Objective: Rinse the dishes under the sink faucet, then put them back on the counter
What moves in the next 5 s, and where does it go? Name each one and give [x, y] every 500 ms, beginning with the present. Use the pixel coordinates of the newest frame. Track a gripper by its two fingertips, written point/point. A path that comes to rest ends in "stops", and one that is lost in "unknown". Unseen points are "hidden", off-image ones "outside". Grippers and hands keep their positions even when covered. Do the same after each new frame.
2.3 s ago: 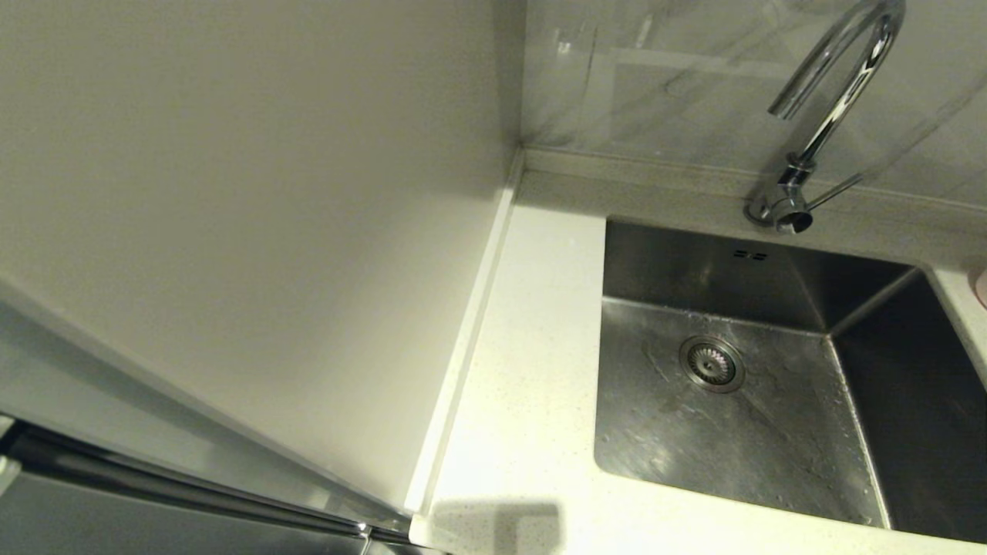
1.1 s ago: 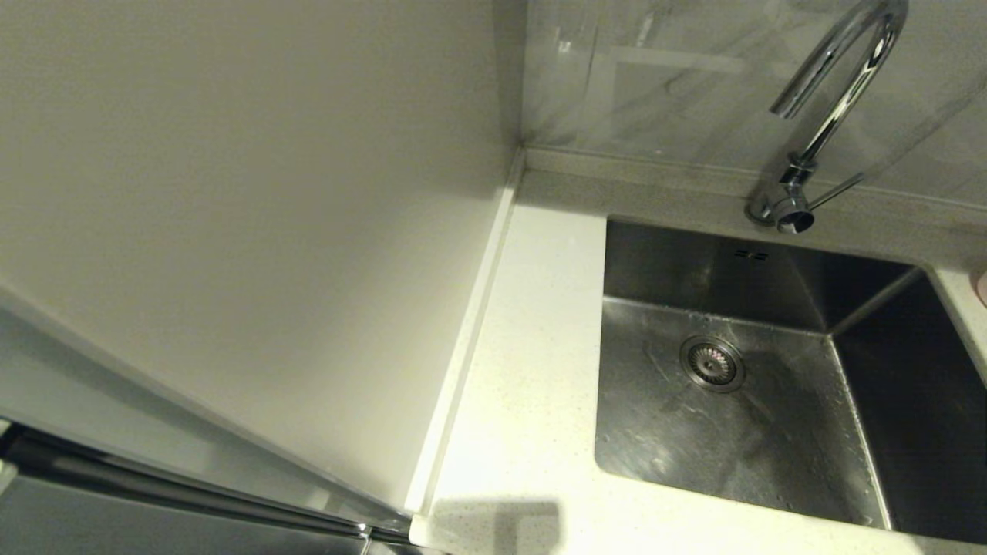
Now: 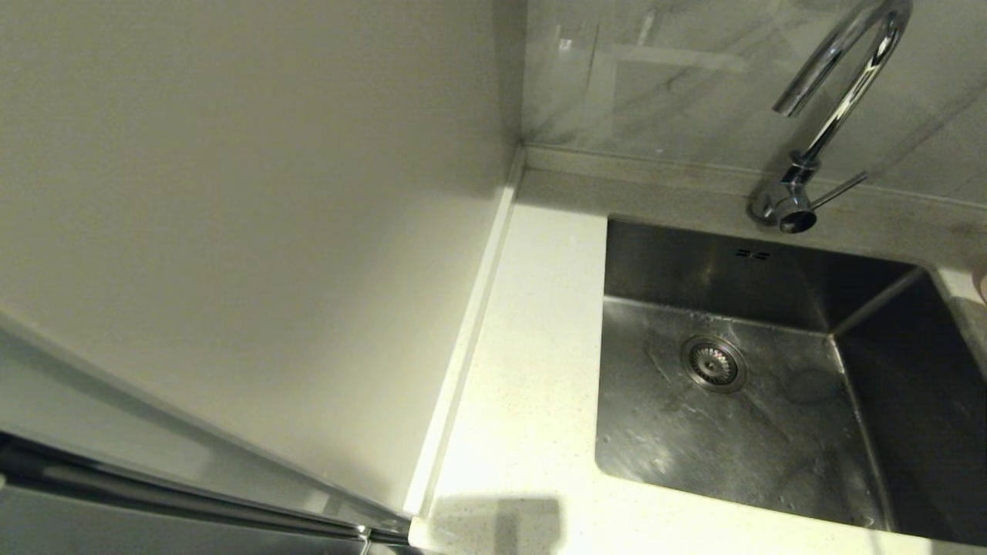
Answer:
pink bowl: [982, 287] [982, 287] [982, 287] [982, 286] [982, 280] [982, 273] [984, 271] [982, 271] [985, 284] [980, 298] [950, 360]
robot's right gripper: outside outside outside [975, 347]/outside [959, 339]/outside [983, 319]/outside [978, 302]/outside [984, 303]/outside outside outside [949, 337]/[950, 337]

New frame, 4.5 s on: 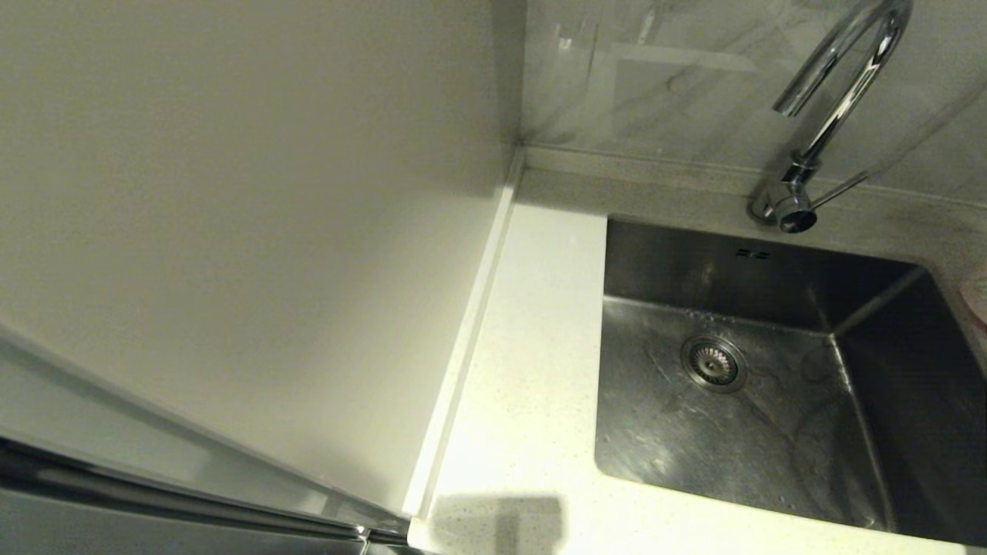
pink bowl: [979, 299] [948, 365] [868, 399] [836, 386] [822, 374] [816, 366] stops
robot's right gripper: outside [946, 346]/[947, 346] [862, 413]/[863, 413] [813, 393]/[814, 392] [798, 391]/[800, 390] [790, 376]/[792, 375] [785, 366]/[787, 366] [772, 366]/[806, 361] [796, 346]/[852, 344] [979, 300]/outside outside

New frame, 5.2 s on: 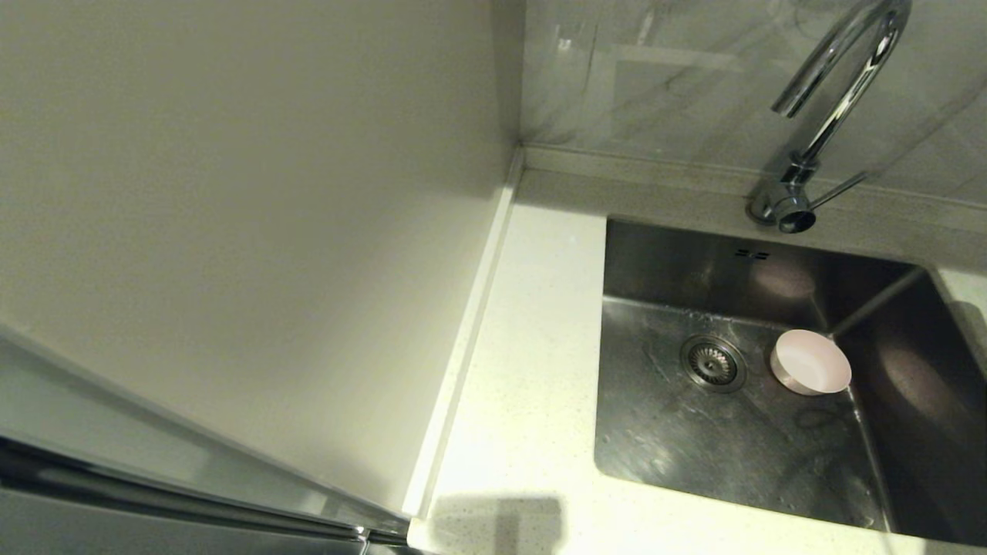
blue-grey bowl: hidden hidden hidden hidden hidden hidden [950, 429] [898, 439] [874, 461] [857, 471] [847, 473]
robot's right gripper: outside outside outside outside outside outside [948, 426]/[950, 426] [861, 444]/[863, 444] [841, 464]/[843, 464] [832, 475]/[833, 475] [824, 467]/[826, 466]

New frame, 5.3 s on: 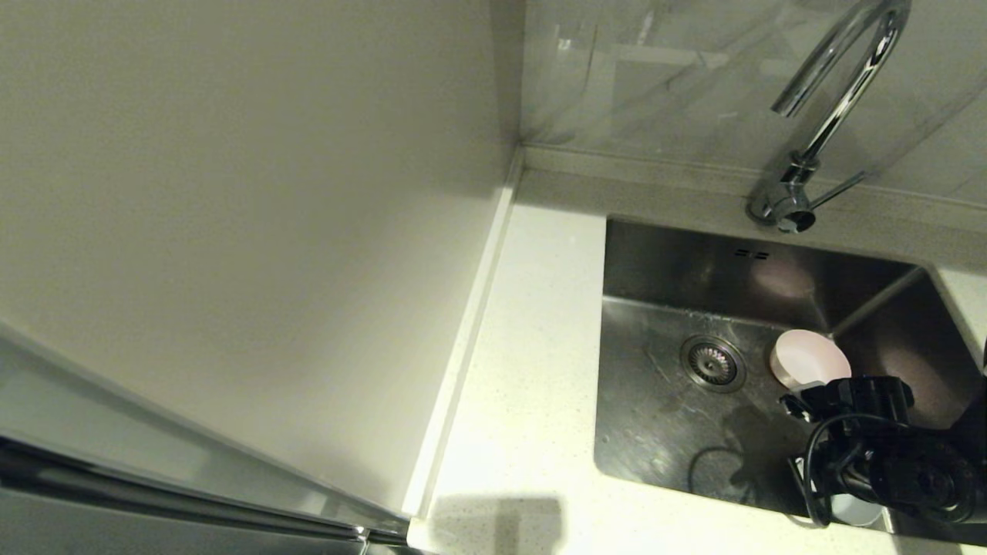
robot's right gripper: [815, 472]/[836, 467] [814, 463]/[869, 454] [901, 405]/outside outside outside outside outside outside outside outside outside

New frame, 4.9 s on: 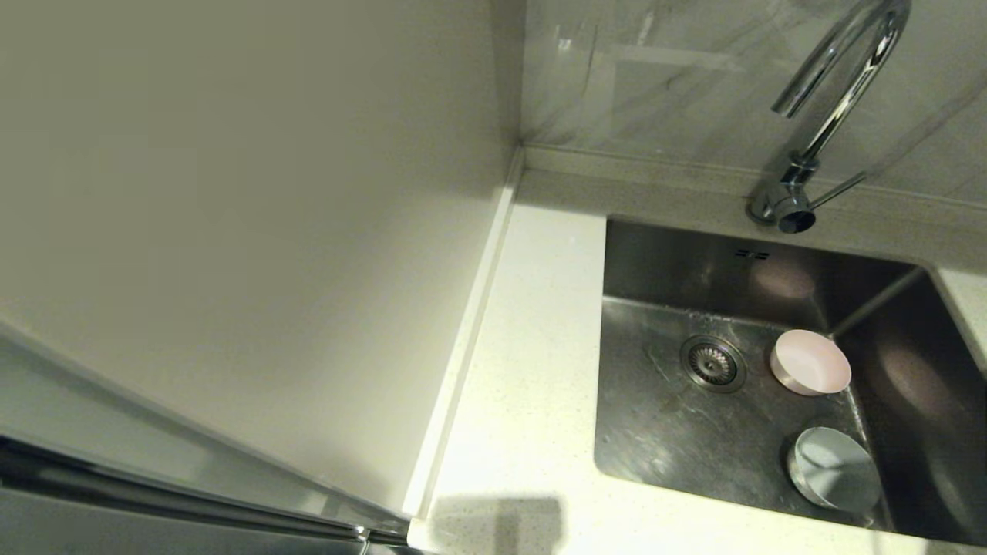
yellow bowl: hidden hidden [903, 442] [778, 407] [741, 428] [723, 425] [705, 422] [696, 421] stops
robot's right gripper: outside outside [886, 450]/[888, 450] [744, 414]/[746, 413] [722, 444]/[723, 443] [692, 444]/[694, 443] [675, 448]/[696, 436] [673, 436]/[718, 415] [755, 416]/[828, 408] [854, 339]/[956, 340] [958, 227]/[978, 227]

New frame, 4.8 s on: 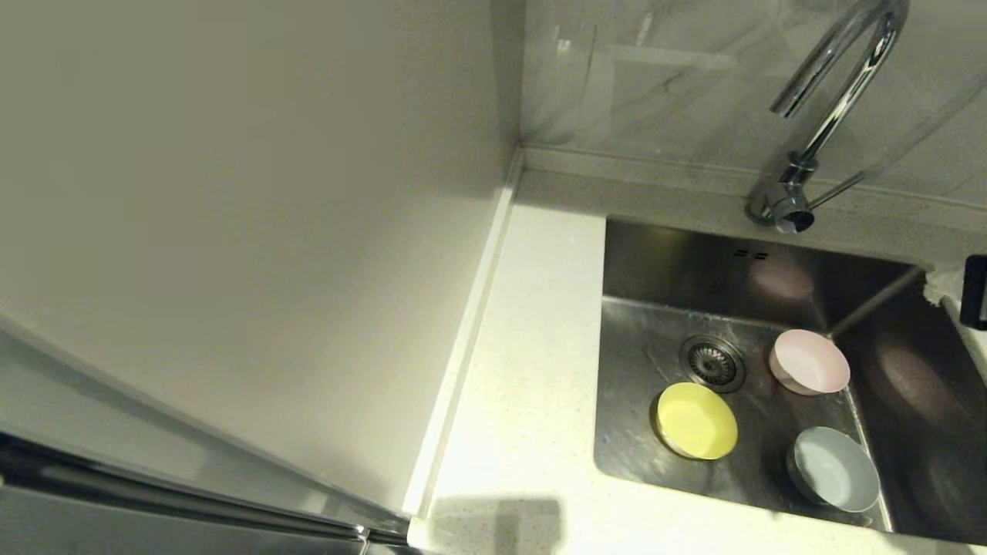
robot's right gripper: [940, 285]/outside [894, 161]/[898, 161] [823, 166]/[826, 166] [829, 170]/[832, 170] [889, 172]/[892, 172] [955, 234]/[958, 235] [953, 259]/[954, 261] [982, 178]/[981, 180] [926, 144]/[927, 146] [891, 160]/[891, 161] [905, 151]/[905, 152]

